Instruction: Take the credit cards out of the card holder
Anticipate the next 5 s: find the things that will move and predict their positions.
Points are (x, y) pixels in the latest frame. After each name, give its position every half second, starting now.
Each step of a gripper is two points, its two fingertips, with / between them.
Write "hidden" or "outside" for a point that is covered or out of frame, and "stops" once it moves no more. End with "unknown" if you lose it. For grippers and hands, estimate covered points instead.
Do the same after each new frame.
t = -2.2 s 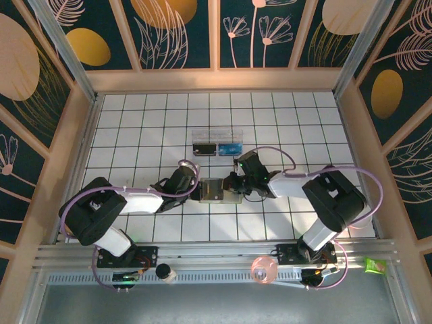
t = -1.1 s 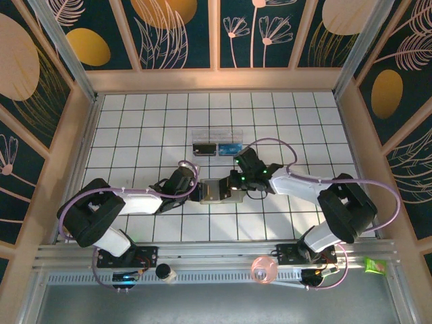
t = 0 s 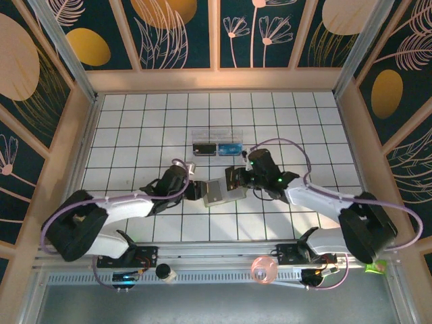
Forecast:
black credit card: (231, 178) (221, 169) (215, 166) (211, 166) (209, 163) (209, 144) (211, 146) (205, 149) stops
robot's left gripper: (196, 184)/(205, 184) (200, 169)/(206, 170) (205, 166)/(207, 168) (206, 166)/(207, 167) (206, 166)/(206, 166) (204, 150)/(204, 150) (204, 148)/(204, 148) (200, 148)/(200, 148) (197, 145)/(197, 145) stops
robot's right gripper: (232, 173)/(232, 173) (226, 164)/(226, 164) (220, 161)/(220, 161) (217, 162)/(217, 161) (215, 157)/(215, 157) (233, 153)/(236, 151) (244, 165)/(248, 164) (246, 166)/(251, 166) stops

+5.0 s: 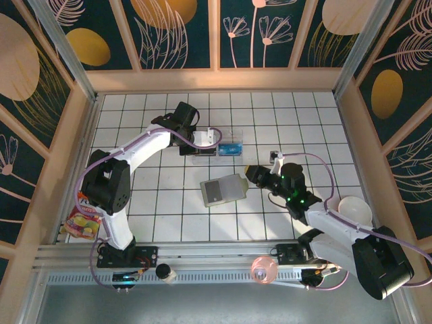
pale green card holder: (224, 190) (224, 190) (224, 190) (224, 190) (224, 190) (224, 190) (224, 190) (224, 190) (223, 190) (214, 192) (210, 192)
black credit card: (213, 192) (213, 192) (213, 192) (213, 192) (213, 192) (213, 192) (213, 192) hidden (213, 192) (203, 194) (201, 195)
robot's left gripper: (198, 145)/(198, 145) (198, 145)/(198, 145) (198, 147)/(198, 147) (199, 146)/(199, 146) (200, 140)/(201, 147) (186, 88)/(200, 101) (173, 128)/(192, 128) (170, 156)/(183, 152) (182, 166)/(190, 164) (199, 184)/(199, 184) (207, 183)/(209, 183)
robot's right gripper: (246, 166)/(252, 167) (246, 166)/(252, 167) (246, 166)/(251, 167) (246, 165)/(251, 166) (246, 165)/(251, 166) (230, 167)/(238, 167) (210, 189)/(218, 184) (208, 193)/(214, 189) (210, 189)/(210, 189) (208, 182)/(208, 182) (212, 178)/(221, 176)

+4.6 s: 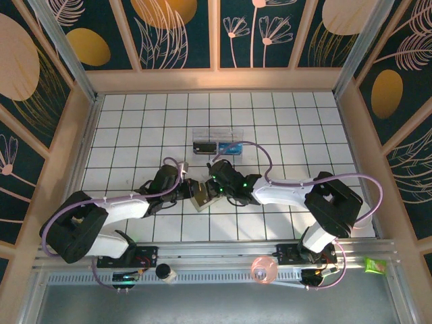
robot's left gripper: (198, 184)/(199, 184) (214, 183)/(216, 183) (222, 186)/(225, 186) (197, 184)/(200, 183) (195, 188)/(197, 188) (190, 184)/(193, 184) (184, 195)/(186, 194) (190, 190)/(192, 190) (192, 181)/(198, 180) (197, 188)/(203, 187) (198, 189)/(201, 189)
robot's right gripper: (208, 183)/(208, 182) (218, 176)/(226, 175) (227, 174)/(231, 174) (210, 177)/(213, 176) (221, 187)/(223, 186) (214, 183)/(220, 182) (205, 171)/(208, 170) (215, 175)/(218, 175) (213, 170)/(220, 169) (207, 180)/(212, 181) (211, 186)/(214, 186)

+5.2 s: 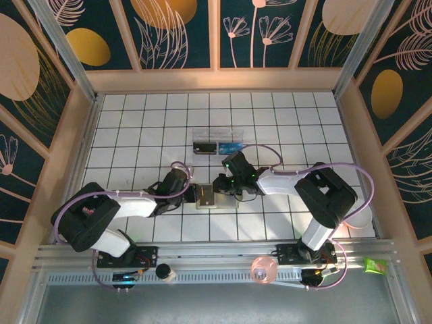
black credit card: (207, 195) (207, 195) (207, 195) (209, 195) (209, 195) (209, 195) (210, 195) (214, 194) (217, 194) stops
robot's left gripper: (198, 189)/(201, 189) (199, 189)/(201, 189) (199, 189)/(201, 189) (200, 189)/(201, 189) (200, 189)/(201, 189) (200, 189)/(201, 189) (199, 190)/(203, 189) (198, 190)/(202, 190) (199, 190)/(203, 190) (208, 190)/(209, 190) (209, 190)/(209, 190)
robot's right gripper: (213, 187)/(215, 187) (213, 187)/(215, 188) (216, 186)/(216, 186) (215, 184)/(220, 184) (209, 184)/(215, 185) (207, 185)/(213, 186) (206, 186)/(213, 187) (211, 185)/(220, 186) (216, 181)/(222, 181) (220, 183)/(225, 183) (221, 186)/(225, 186)

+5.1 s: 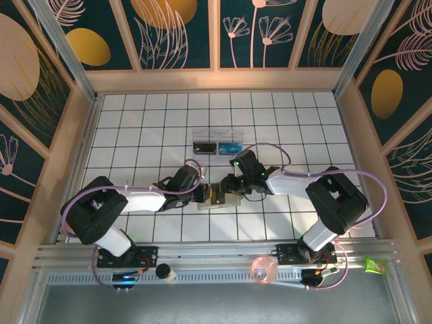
black credit card: (217, 194) (217, 194) (222, 189) (225, 176) (216, 167) (212, 165) (210, 160) (214, 142) (211, 146) (207, 146) (203, 146)
robot's left gripper: (209, 190)/(209, 190) (210, 190)/(210, 190) (210, 190)/(210, 190) (200, 173)/(208, 174) (200, 168)/(205, 170) (202, 167)/(204, 167) (203, 167)/(203, 167) (208, 145)/(208, 145) (202, 147)/(202, 147) (200, 143)/(200, 143) (193, 141)/(193, 141)
robot's right gripper: (221, 186)/(226, 186) (220, 187)/(224, 187) (227, 184)/(227, 184) (229, 166)/(229, 166) (223, 159)/(223, 159) (217, 157)/(217, 157) (215, 157)/(216, 157) (241, 152)/(243, 152) (250, 158)/(252, 157) (255, 157)/(257, 158) (256, 155)/(258, 156)

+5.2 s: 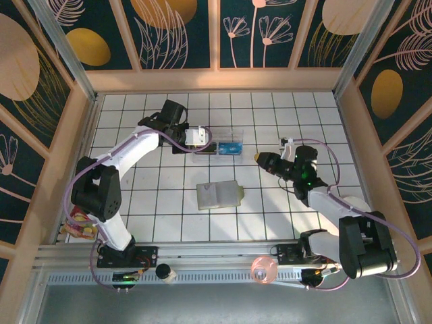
robot's left gripper: (194, 142)/(194, 142) (196, 142)/(196, 142) (197, 142)/(197, 142) (198, 142)/(198, 142) (199, 140)/(199, 146) (200, 120)/(203, 131) (186, 80)/(208, 93) (173, 135)/(189, 132) (161, 155)/(177, 149) (175, 170)/(183, 167) (195, 186)/(198, 186)
robot's right gripper: (256, 154)/(258, 155) (255, 154)/(257, 155) (255, 154)/(257, 155) (254, 155)/(256, 156) (254, 155)/(256, 156) (249, 155)/(254, 157) (220, 170)/(228, 168) (197, 190)/(206, 184) (201, 194)/(206, 190) (206, 190)/(207, 190) (206, 188)/(208, 187)

